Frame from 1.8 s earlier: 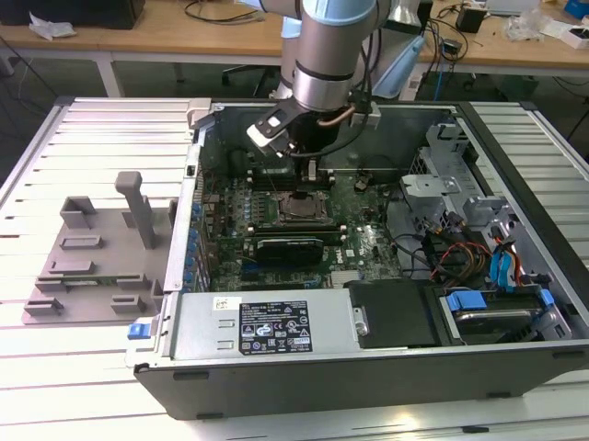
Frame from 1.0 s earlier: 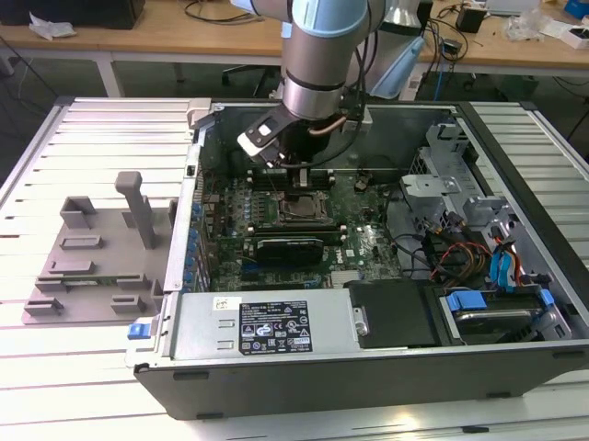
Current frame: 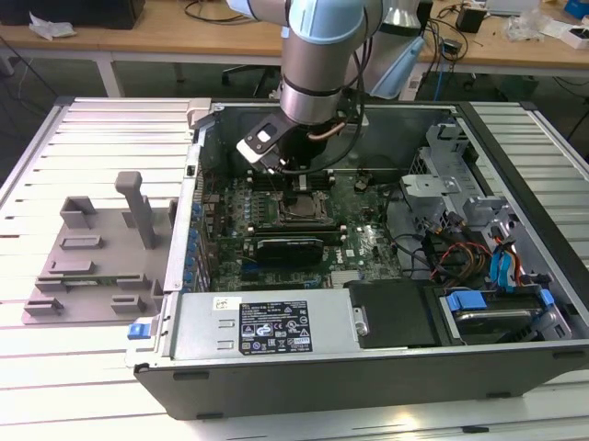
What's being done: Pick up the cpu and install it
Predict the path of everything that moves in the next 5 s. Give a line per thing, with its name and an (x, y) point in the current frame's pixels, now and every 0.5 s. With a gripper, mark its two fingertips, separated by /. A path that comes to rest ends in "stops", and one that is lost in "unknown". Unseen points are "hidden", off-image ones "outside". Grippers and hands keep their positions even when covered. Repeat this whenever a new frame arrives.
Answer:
gripper: (288, 204)/(288, 204) (291, 205)/(290, 205) (297, 205)/(296, 205) (298, 202)/(298, 201) (300, 191)/(300, 190) (300, 183)/(300, 183) (301, 178)/(301, 178) stops

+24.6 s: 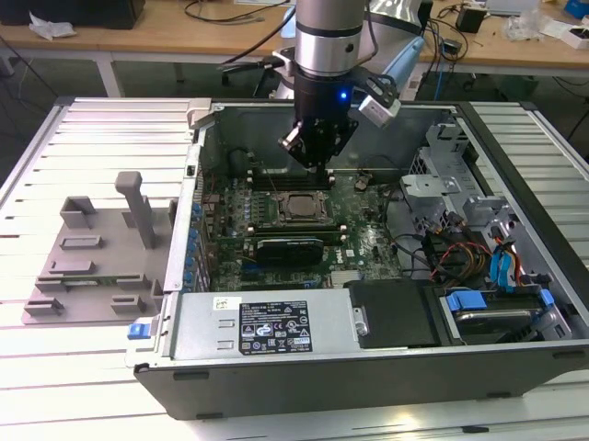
gripper: (315, 184)/(314, 184) (315, 184)/(314, 184) (314, 182)/(314, 183) (313, 181)/(313, 181) (309, 182)/(308, 182) (305, 183)/(305, 183) (305, 183)/(304, 183) (305, 183)/(304, 183) (304, 183)/(304, 183) (299, 183)/(299, 183) (293, 183)/(292, 183)

